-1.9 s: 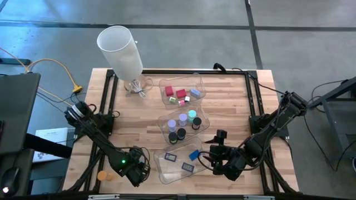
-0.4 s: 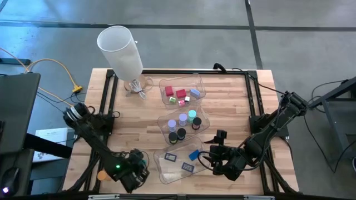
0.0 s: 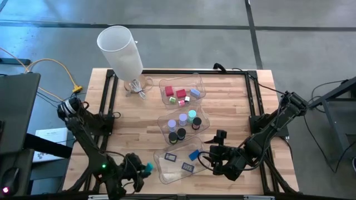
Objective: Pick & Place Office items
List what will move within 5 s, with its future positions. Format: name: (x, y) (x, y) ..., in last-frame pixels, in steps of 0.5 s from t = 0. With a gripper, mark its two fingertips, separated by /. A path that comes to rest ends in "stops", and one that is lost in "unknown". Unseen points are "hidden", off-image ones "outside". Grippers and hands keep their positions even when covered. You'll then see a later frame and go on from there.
teal eraser: (149, 168) (172, 167) (182, 155) (179, 159) (177, 162) (176, 166) stops
robot's left gripper: (148, 168)/(151, 173) (173, 166)/(173, 173) (180, 155)/(182, 160) (177, 157)/(179, 163) (177, 158)/(178, 165) (178, 159)/(179, 166) (175, 167)/(174, 177) (144, 163)/(147, 170) (132, 166)/(136, 173) (134, 168)/(138, 175) (139, 172)/(144, 178)

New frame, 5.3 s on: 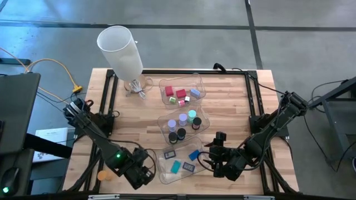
robot's left gripper: (139, 168)/(145, 173) (145, 159)/(150, 165) (151, 152)/(155, 159) (156, 157)/(159, 164) (155, 158)/(159, 164) (154, 162)/(159, 167) (165, 161)/(169, 167) (162, 162)/(167, 168) (132, 170)/(138, 174) (116, 170)/(120, 177) (108, 173)/(111, 181)

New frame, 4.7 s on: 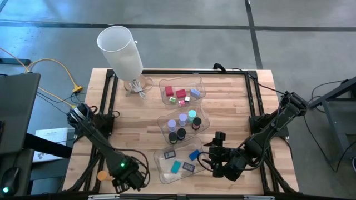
robot's left gripper: (112, 171)/(114, 180) (105, 172)/(108, 180) (102, 172)/(107, 180) (102, 170)/(107, 177) (101, 168)/(107, 178) (103, 169)/(106, 180) (101, 170)/(103, 181) (103, 168)/(104, 180) (103, 169)/(104, 180) (101, 169)/(101, 179) (102, 171)/(102, 179)

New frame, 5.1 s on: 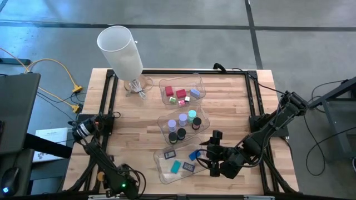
orange sand timer: (105, 177) (107, 176) hidden (143, 157) (160, 159) (165, 163) (165, 163) (165, 163) (165, 163) (168, 164) (169, 166)
robot's left gripper: (102, 171)/(103, 179) (104, 170)/(107, 177) (118, 166)/(122, 173) (135, 155)/(137, 163) (156, 155)/(158, 164) (162, 158)/(164, 168) (162, 159)/(163, 169) (162, 159)/(163, 169) (162, 159)/(163, 169) (165, 159)/(166, 169) (169, 158)/(170, 167)
robot's right gripper: (198, 158)/(200, 145) (198, 158)/(200, 145) (197, 160)/(198, 147) (193, 165)/(192, 151) (189, 167)/(188, 153) (187, 168)/(186, 154) (187, 170)/(185, 155) (186, 164)/(186, 145) (187, 165)/(187, 144) (186, 162)/(187, 141) (181, 169)/(179, 149)

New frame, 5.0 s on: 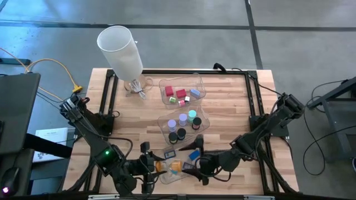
orange sand timer: (169, 166) (172, 161) (172, 163) (173, 162) (174, 161) (175, 161) (178, 160) (185, 154) (191, 139) (191, 131) hidden
robot's left gripper: (169, 158)/(170, 167) (169, 157)/(171, 167) (169, 158)/(171, 168) (171, 156)/(172, 166) (173, 155)/(174, 164) (173, 155)/(174, 165) (173, 151)/(175, 165) (164, 144)/(167, 159) (151, 134)/(155, 147) (147, 132)/(152, 144) (146, 134)/(150, 146)
robot's right gripper: (181, 169)/(179, 149) (184, 171)/(182, 152) (182, 168)/(180, 149) (181, 170)/(178, 153) (181, 167)/(178, 155) (181, 165)/(179, 157) (182, 165)/(180, 157) (188, 160)/(187, 151) (196, 142)/(196, 134) (195, 133)/(195, 126) (193, 132)/(193, 125)

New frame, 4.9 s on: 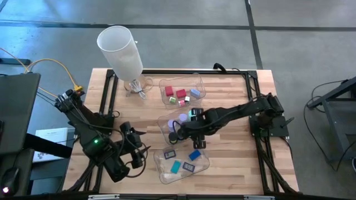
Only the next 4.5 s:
robot's left gripper: (146, 133)/(151, 146) (145, 136)/(149, 148) (145, 136)/(148, 149) (145, 136)/(148, 149) (144, 137)/(148, 150) (143, 139)/(146, 152) stops

